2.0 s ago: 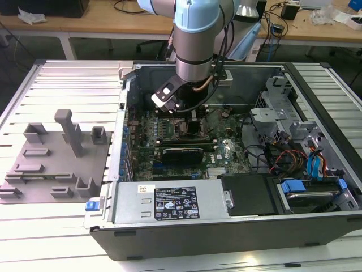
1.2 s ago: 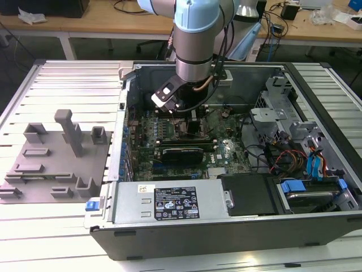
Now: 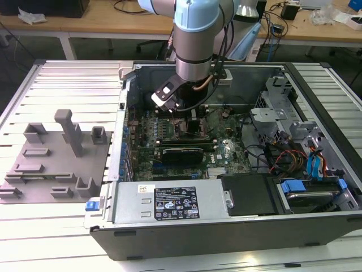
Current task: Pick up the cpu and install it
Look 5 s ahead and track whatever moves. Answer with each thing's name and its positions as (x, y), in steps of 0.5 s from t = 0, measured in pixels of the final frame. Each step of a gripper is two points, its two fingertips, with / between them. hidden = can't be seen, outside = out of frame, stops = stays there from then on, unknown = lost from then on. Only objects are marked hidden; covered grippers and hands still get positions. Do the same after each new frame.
gripper: (190, 136)/(188, 124) (190, 136)/(188, 124) (190, 137)/(188, 123) (190, 136)/(188, 123) (190, 136)/(188, 122) (190, 134)/(188, 121) (190, 134)/(188, 120) (190, 132)/(188, 123) (189, 129)/(189, 125) stops

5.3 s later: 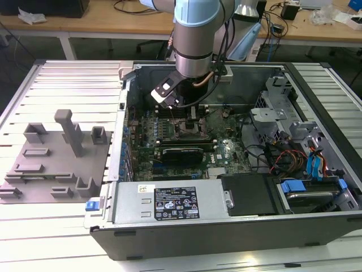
gripper: (189, 128)/(189, 128) (189, 128)/(189, 128) (189, 128)/(189, 128) (189, 127)/(189, 127) (190, 122)/(190, 122) (191, 116)/(191, 116) (191, 114)/(191, 114) (191, 114)/(191, 114) (191, 114)/(191, 114) (191, 113)/(191, 113) (191, 111)/(191, 111)

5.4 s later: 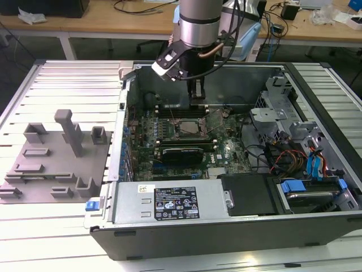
gripper: (193, 111)/(193, 111) (203, 111)/(203, 110) (212, 111)/(212, 110) (222, 110)/(222, 110) (230, 114)/(230, 114) (229, 118)/(229, 118) (228, 120)/(228, 119) (226, 120)/(226, 120) (226, 120)/(226, 119) (221, 119)/(221, 119) (216, 118)/(216, 118)

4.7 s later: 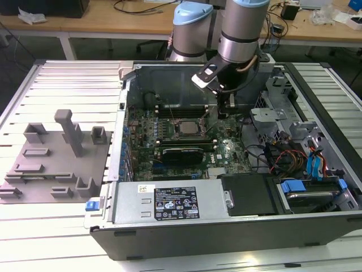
metal CPU socket retention plate: (211, 119) (206, 118) (199, 120) (189, 126) stops
gripper: (219, 119)/(219, 118) (214, 118)/(214, 118) (209, 117)/(209, 117) (207, 117)/(207, 117) (207, 117)/(207, 117) (204, 117)/(204, 117) (202, 119)/(202, 119) (199, 121)/(199, 121) (196, 122)/(196, 122) stops

